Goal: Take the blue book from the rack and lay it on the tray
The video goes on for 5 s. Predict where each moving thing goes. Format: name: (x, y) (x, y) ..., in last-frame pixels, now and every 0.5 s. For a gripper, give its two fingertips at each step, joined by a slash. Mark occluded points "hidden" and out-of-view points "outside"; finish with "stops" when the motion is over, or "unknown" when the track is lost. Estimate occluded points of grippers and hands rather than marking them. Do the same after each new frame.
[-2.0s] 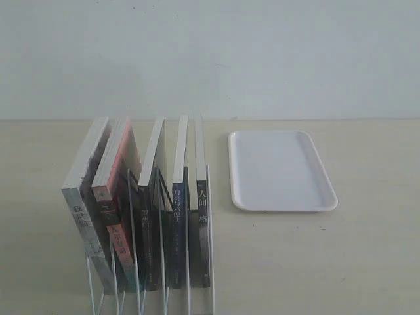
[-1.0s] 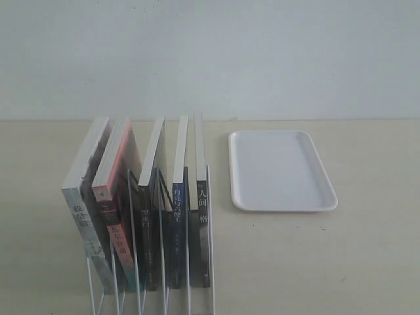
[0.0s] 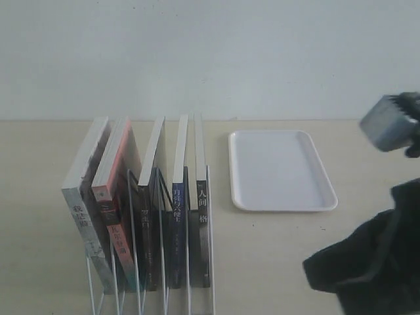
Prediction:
black book with white title: (202, 199) (202, 199) (202, 199) (202, 199) (202, 199) (202, 199) (202, 199) (207, 198) (207, 198) (207, 187) (205, 193)
white wire rack: (151, 244) (151, 244) (151, 244) (151, 244) (151, 244) (151, 244) (151, 244) (154, 243) (154, 243) (153, 233) (152, 238)
robot's right gripper: (315, 274)/(320, 270) (223, 164)/(245, 160) (179, 136)/(212, 132) (177, 150)/(213, 146) (181, 146)/(211, 143) (183, 149)/(214, 145) (184, 164)/(213, 160) (194, 168)/(207, 166) (194, 168)/(207, 166) (195, 152)/(208, 151) (198, 149)/(211, 148)

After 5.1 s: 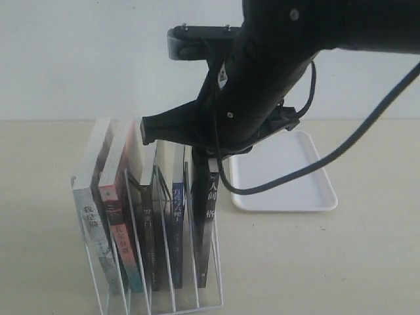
black book with white title: (204, 196) (206, 199) (208, 203) (211, 207) (211, 207) (211, 207) (211, 207) (211, 199) (209, 165) (210, 169) (209, 183)
robot's right gripper: (192, 157)/(205, 156) (203, 163)/(214, 160) (188, 162)/(229, 155) (210, 160)/(243, 155) (205, 163)/(232, 158) (192, 175)/(231, 168) (198, 185)/(216, 182) (203, 183)/(213, 181) (205, 125)/(215, 125) (209, 118)/(219, 118) (202, 152)/(212, 151)

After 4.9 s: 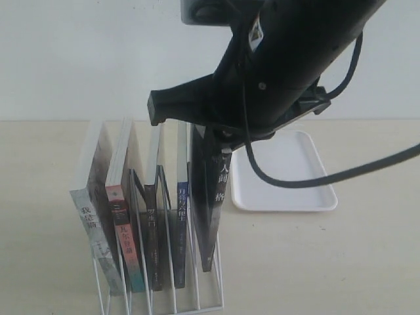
black book with white title: (209, 181) (207, 193) (209, 213) stops
dark brown book: (154, 200) (154, 200) (154, 200) (154, 200) (154, 200) (154, 200) (154, 200) (154, 200) (154, 200) (157, 198) (158, 193)
robot's right gripper: (204, 147)/(213, 146) (201, 163)/(210, 162) (178, 162)/(218, 158) (147, 115)/(176, 114) (157, 158)/(191, 150) (156, 174)/(188, 166) (155, 169)/(187, 161) (133, 143)/(168, 136) (129, 167)/(162, 160) (139, 178)/(157, 173) (142, 174)/(152, 172)

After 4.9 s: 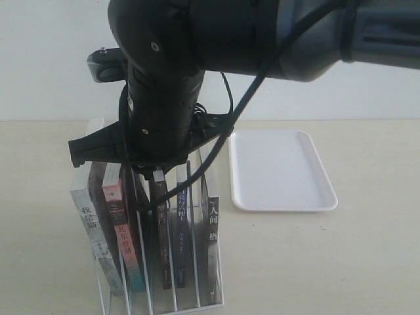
dark brown book: (159, 198) (157, 173) (163, 144) (166, 128) (170, 111) (172, 106) (167, 145) (162, 183) (160, 208) stops
robot's right gripper: (143, 176)/(152, 173) (141, 137)/(151, 136) (152, 91)/(163, 91) (162, 50)/(175, 51) (172, 25)/(186, 27) (166, 47)/(179, 48) (144, 112)/(155, 111) (142, 167)/(152, 165) (127, 176)/(166, 170) (136, 111)/(181, 110) (153, 151)/(193, 144)

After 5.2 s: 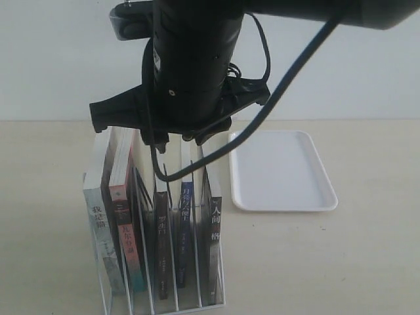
blue book: (185, 200) (185, 200) (185, 200) (185, 200) (184, 200) (184, 200) (184, 200) (199, 136) (216, 55) (355, 6) (342, 22)
robot's right gripper: (155, 147)/(193, 140) (167, 144)/(183, 140) (166, 152)/(182, 148) (163, 152)/(184, 146) (161, 153)/(185, 147) (167, 158)/(187, 153) (169, 170)/(188, 164) (174, 147)/(184, 144) (193, 11)/(207, 11) outside outside

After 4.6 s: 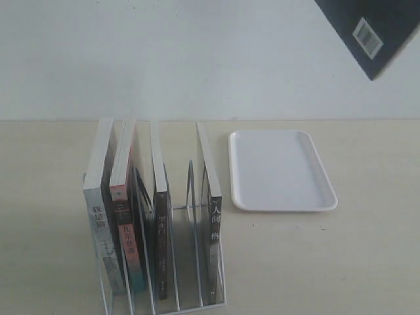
blue book: (377, 0) (336, 25) (299, 55) (287, 107) (267, 131) (266, 135) (269, 140) (273, 153) (280, 169) stops
robot's right gripper: outside outside (319, 34)/(324, 23) (297, 105)/(300, 98) (275, 120)/(276, 113) (274, 128)/(274, 121) (275, 137)/(275, 130) (286, 150)/(289, 119) (311, 100)/(324, 65) (338, 73)/(365, 34) (349, 180)/(381, 155)

